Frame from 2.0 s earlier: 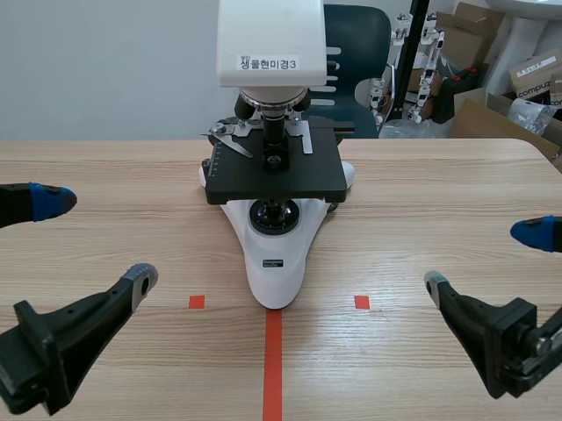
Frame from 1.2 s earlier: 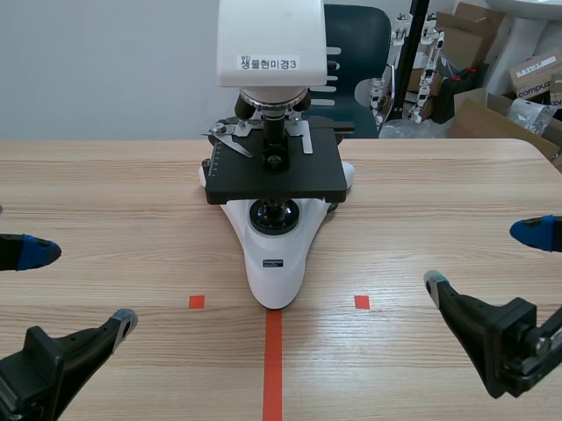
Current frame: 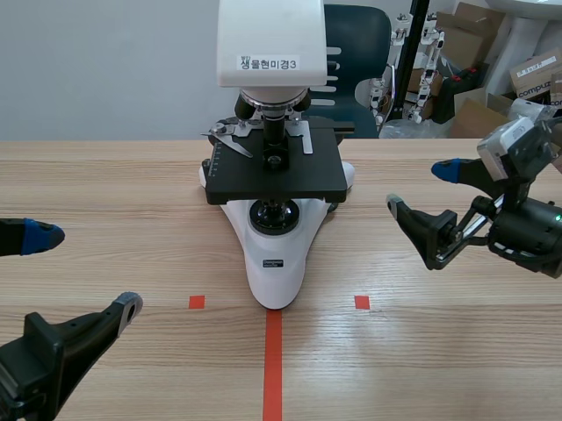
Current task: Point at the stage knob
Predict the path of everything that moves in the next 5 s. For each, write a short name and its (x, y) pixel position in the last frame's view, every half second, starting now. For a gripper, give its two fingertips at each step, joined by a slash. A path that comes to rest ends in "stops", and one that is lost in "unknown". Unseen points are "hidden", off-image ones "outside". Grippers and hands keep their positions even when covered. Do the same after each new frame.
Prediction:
robot's right gripper: (401, 199)/(441, 170) (399, 193)/(399, 193) (362, 190)/(362, 190) (352, 207)/(353, 206) (356, 210)/(357, 210) (362, 205)/(362, 205) stops

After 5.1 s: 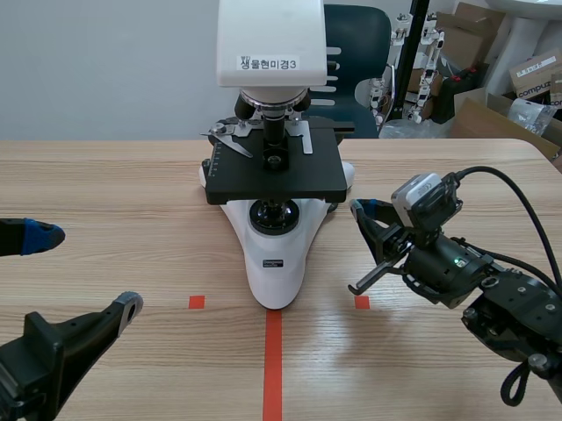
robot's left gripper: (60, 242)/(130, 295) (60, 242)/(130, 295) (60, 242)/(130, 295) (60, 242)/(130, 295) (61, 235)/(131, 286) (59, 212)/(132, 261) (57, 203)/(131, 250) stops
robot's right gripper: (363, 205)/(363, 204) (363, 205)/(363, 204) (346, 215)/(378, 193) (386, 256)/(443, 216) (438, 222)/(517, 176) (386, 162)/(476, 104) (376, 185)/(459, 119) (376, 197)/(459, 129) stops

